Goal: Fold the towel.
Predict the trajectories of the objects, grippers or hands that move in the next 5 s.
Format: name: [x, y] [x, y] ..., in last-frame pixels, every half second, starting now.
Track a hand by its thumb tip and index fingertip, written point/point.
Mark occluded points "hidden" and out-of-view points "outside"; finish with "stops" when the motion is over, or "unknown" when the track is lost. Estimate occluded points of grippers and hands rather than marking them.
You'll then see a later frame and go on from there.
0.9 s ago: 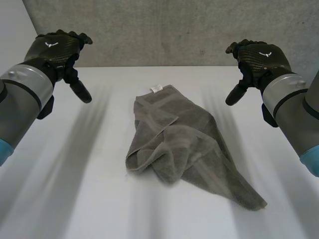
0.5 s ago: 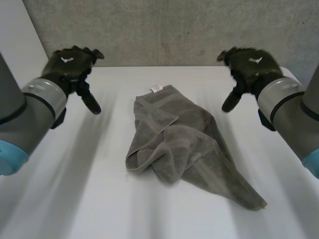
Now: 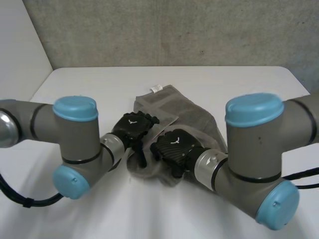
gray towel: [185, 145] [186, 141] [168, 52] [163, 145] [163, 147] [163, 148] [163, 149] [163, 148] [164, 145] [161, 137] [162, 147]
left hand: [144, 165]/[158, 121] [136, 133]/[141, 108] [81, 24]/[85, 20] [100, 167]/[88, 134] [106, 176]/[105, 142] [111, 186]/[122, 149] [117, 196]/[140, 157] [104, 192]/[129, 160] [91, 175]/[116, 151] [81, 122]/[87, 106] [71, 127]/[76, 113]
right hand: [176, 176]/[157, 158] [198, 161]/[180, 143] outside [208, 172]/[186, 150] [212, 167]/[195, 148] [216, 163]/[204, 145] [219, 158]/[213, 143] [219, 159]/[213, 144] [219, 159]/[213, 143] [223, 155]/[212, 131] [218, 191]/[207, 151]

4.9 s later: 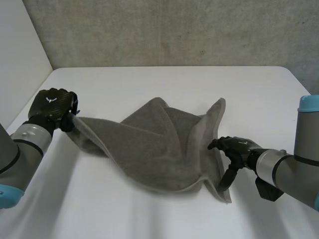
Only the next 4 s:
gray towel: [162, 147] [161, 148] [158, 138] [155, 129] [147, 35] [143, 88] [145, 114] [149, 121] [152, 126]
left hand: [70, 127]/[76, 113] [72, 128]/[77, 114] [67, 117]/[71, 103] [71, 114]/[76, 100] outside [71, 115]/[74, 102] [72, 112]/[76, 101] [74, 110]/[77, 99] [75, 108]/[79, 97]
right hand: [220, 189]/[209, 148] [208, 196]/[199, 165] [223, 160]/[213, 138] [241, 113]/[227, 98] outside [212, 126]/[196, 115] [218, 122]/[203, 110] [224, 116]/[212, 104] [230, 112]/[219, 99]

